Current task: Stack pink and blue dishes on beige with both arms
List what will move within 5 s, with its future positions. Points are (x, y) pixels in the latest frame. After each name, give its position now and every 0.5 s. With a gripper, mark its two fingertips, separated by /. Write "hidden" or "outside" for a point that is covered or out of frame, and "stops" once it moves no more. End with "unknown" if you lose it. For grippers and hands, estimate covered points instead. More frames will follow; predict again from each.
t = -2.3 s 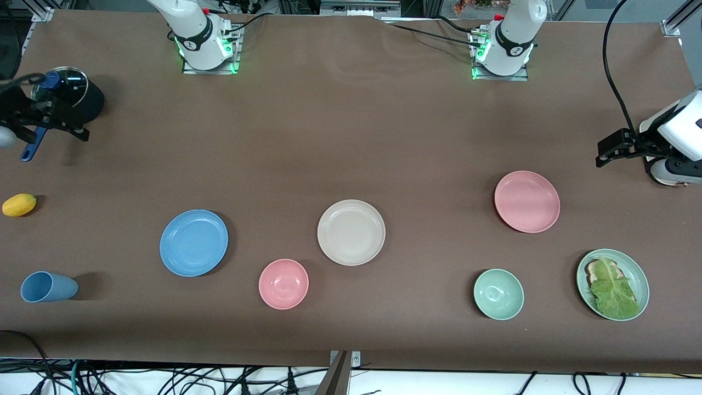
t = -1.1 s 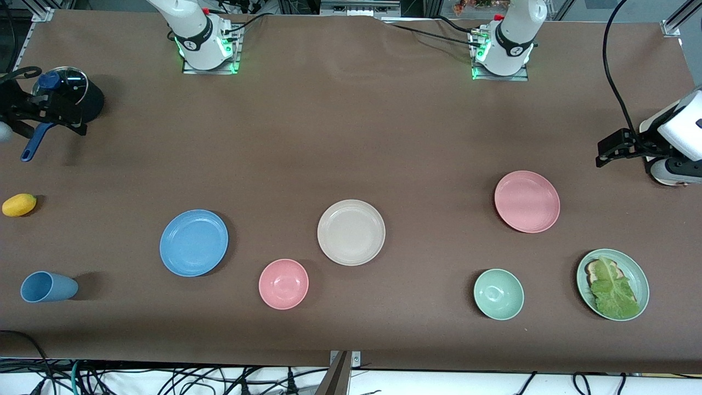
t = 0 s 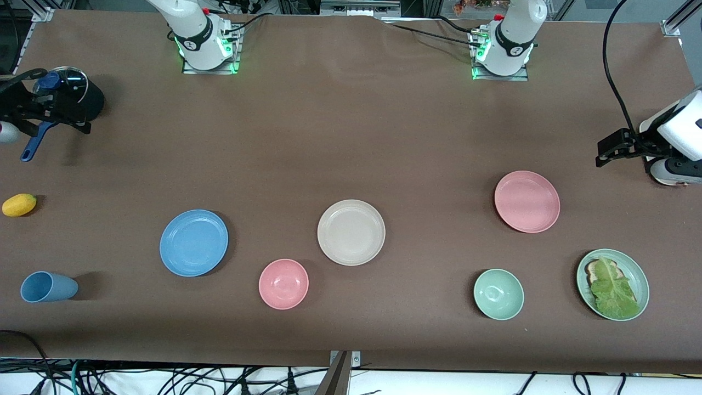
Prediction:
robot's left gripper: (598, 163)/(644, 168) (597, 163)/(642, 169) (595, 164)/(640, 170) (595, 165)/(640, 170) (578, 179)/(619, 184) (578, 196)/(612, 196) (570, 212)/(599, 213) (558, 203)/(586, 206) (548, 193)/(568, 195) (554, 195)/(556, 195) (553, 196)/(555, 197)
robot's right gripper: (39, 133)/(86, 130) (39, 134)/(87, 130) (39, 134)/(87, 130) (41, 135)/(88, 131) (48, 145)/(94, 141) (93, 213)/(131, 210) (122, 235)/(155, 233) (141, 231)/(170, 230) (148, 233)/(171, 232) (161, 233)/(169, 233) (164, 234)/(166, 234)

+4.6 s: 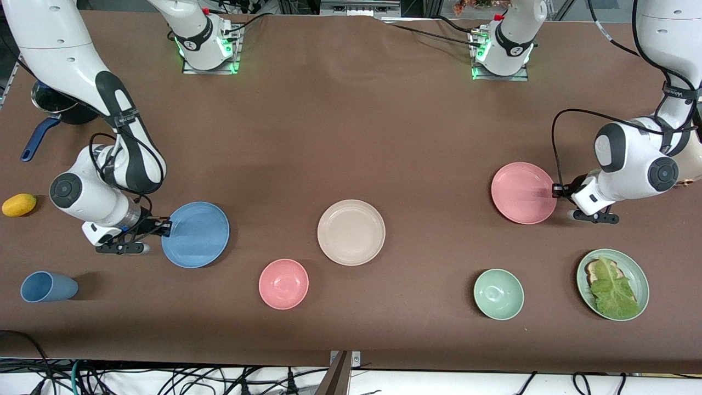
blue plate: (195, 235) (195, 234) (188, 235) (177, 230) (167, 227) (169, 228) (171, 229) (174, 230) (257, 224) (303, 233) (341, 241)
pink plate: (524, 193) (520, 192) (522, 189) (463, 191) (393, 202) (365, 219) (354, 230) stops
robot's left gripper: (554, 195)/(555, 195) (551, 196)/(552, 196) (563, 186)/(565, 186) (500, 183)/(501, 182) (421, 196)/(423, 196) (390, 208)/(391, 207) (386, 218)/(391, 216) (389, 231)/(413, 219) (441, 231)/(470, 219) (515, 230)/(544, 221) (555, 215)/(587, 210)
robot's right gripper: (163, 234)/(167, 234) (164, 233)/(166, 233) (151, 234)/(153, 234) (138, 230)/(140, 230) (125, 226)/(126, 226) (127, 229)/(129, 229) (129, 229)/(131, 229) (132, 229)/(134, 229) (217, 222)/(219, 222) (310, 220)/(311, 221) (307, 230)/(308, 230)

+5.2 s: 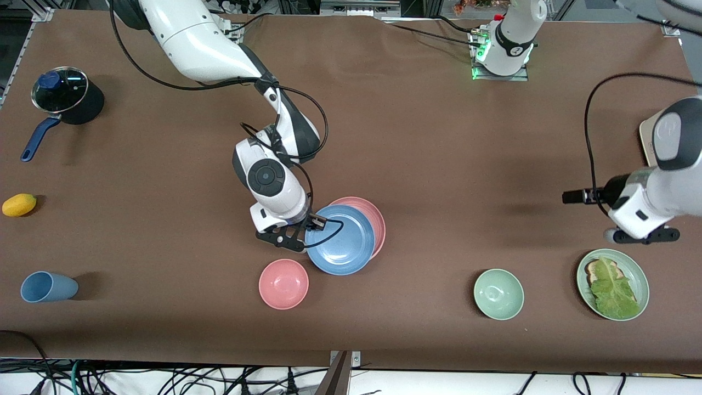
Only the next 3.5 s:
blue plate: (340, 240) (345, 236) (350, 232) stops
robot's left gripper: (564, 197)/(600, 195) (575, 160)/(616, 160) (581, 148)/(623, 148) (583, 152)/(626, 152) (586, 159)/(629, 159) (586, 165)/(629, 165) stops
robot's right gripper: (307, 227)/(309, 228) (322, 215)/(324, 216) (306, 216)/(326, 224) (236, 228)/(268, 237) (151, 210)/(186, 217) (112, 171)/(152, 177) (89, 147)/(129, 150) (91, 147)/(132, 149)

